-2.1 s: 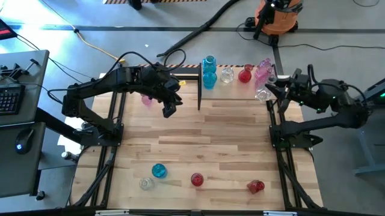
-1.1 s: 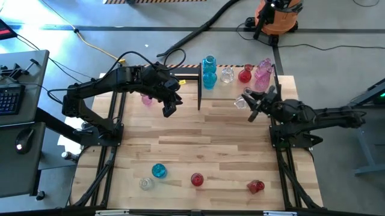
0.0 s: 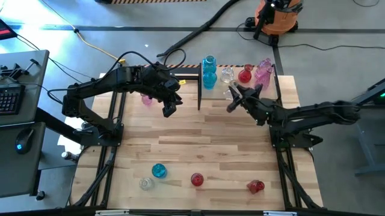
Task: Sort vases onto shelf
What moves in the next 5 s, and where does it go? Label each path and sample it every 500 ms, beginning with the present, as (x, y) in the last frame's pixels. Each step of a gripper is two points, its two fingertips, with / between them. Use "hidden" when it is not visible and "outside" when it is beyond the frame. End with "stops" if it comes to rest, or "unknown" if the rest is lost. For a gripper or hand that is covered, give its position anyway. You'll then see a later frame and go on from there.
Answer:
clear glass vase: (230, 92) (228, 88) (228, 85) (227, 83) stops
robot's right gripper: (229, 86)/(232, 84) (227, 81)/(230, 80) (227, 78)/(230, 76) (226, 77)/(229, 75) (226, 76)/(230, 73) (225, 73)/(229, 70) (224, 73)/(228, 69) (224, 74)/(228, 71) stops

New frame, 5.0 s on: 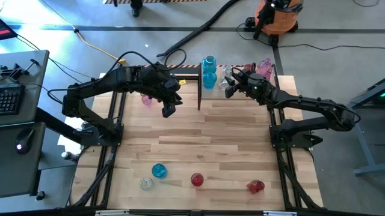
robot's left gripper: (181, 99)/(182, 102) (181, 99)/(182, 102) (181, 99)/(182, 102) (181, 99)/(182, 102) (181, 99)/(182, 102) (181, 99)/(182, 102) (181, 99)/(182, 102) (181, 99)/(182, 103) (177, 102)/(178, 105) (170, 111)/(170, 114) (169, 119)/(169, 123)
robot's right gripper: (225, 77)/(229, 74) (229, 79)/(233, 76) (226, 91)/(230, 88) (223, 89)/(225, 88) (222, 87)/(224, 86) (224, 84)/(226, 83) (224, 83)/(226, 83) (225, 85)/(227, 84) (224, 101)/(225, 101) (221, 122)/(221, 122) (210, 134)/(210, 133)

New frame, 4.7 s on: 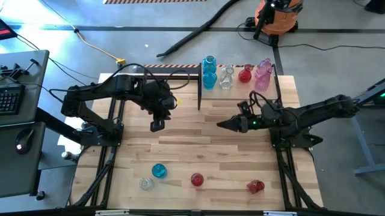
robot's left gripper: (170, 115)/(170, 118) (169, 121)/(169, 125) stops
robot's right gripper: (217, 125)/(217, 125) (206, 139)/(206, 139) (200, 152)/(200, 150) (200, 161)/(201, 158) (199, 175)/(200, 172) (200, 178)/(201, 175) (200, 176)/(201, 174) (199, 177)/(200, 175) stops

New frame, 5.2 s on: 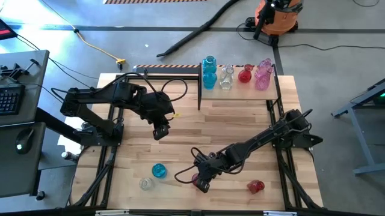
red cylindrical glass vase: (198, 179) (198, 179) (202, 177) (205, 176) (209, 168) (214, 151) (227, 127) (236, 112) (241, 100) (243, 94) (245, 88)
robot's left gripper: (168, 124)/(169, 127) (168, 123)/(169, 127) (168, 123)/(169, 126) (168, 125)/(169, 128) (168, 127)/(168, 131) (168, 126)/(169, 129) (168, 124)/(169, 128) (169, 114)/(170, 118) (169, 105)/(170, 109) (169, 102)/(170, 106) (172, 99)/(173, 102)
robot's right gripper: (198, 178)/(199, 177) (199, 177)/(199, 177) (202, 174)/(202, 174) (205, 173)/(205, 173) (208, 165)/(208, 165) (216, 148)/(216, 148) (230, 123)/(230, 123) (240, 106)/(240, 106) (245, 94)/(245, 94) (251, 83)/(251, 83) (250, 79)/(250, 79)

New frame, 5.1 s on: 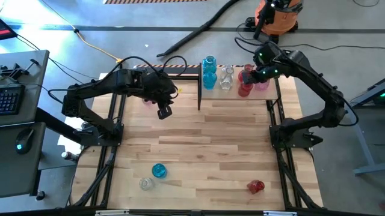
robot's right gripper: (249, 80)/(249, 80) (250, 78)/(250, 78) (251, 75)/(251, 75) (251, 75)/(251, 75) (248, 73)/(251, 73) (249, 72)/(252, 72) (252, 74)/(255, 73) (251, 74)/(254, 74) stops

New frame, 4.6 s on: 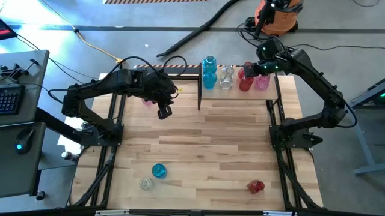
robot's right gripper: (250, 72)/(253, 71) (250, 71)/(253, 71) (254, 63)/(257, 63) (252, 85)/(255, 85) (249, 118)/(251, 117) (253, 148)/(256, 147) (257, 162)/(261, 161) (262, 167)/(265, 165) (264, 175)/(266, 172) (265, 183)/(267, 181) (263, 187)/(266, 184)

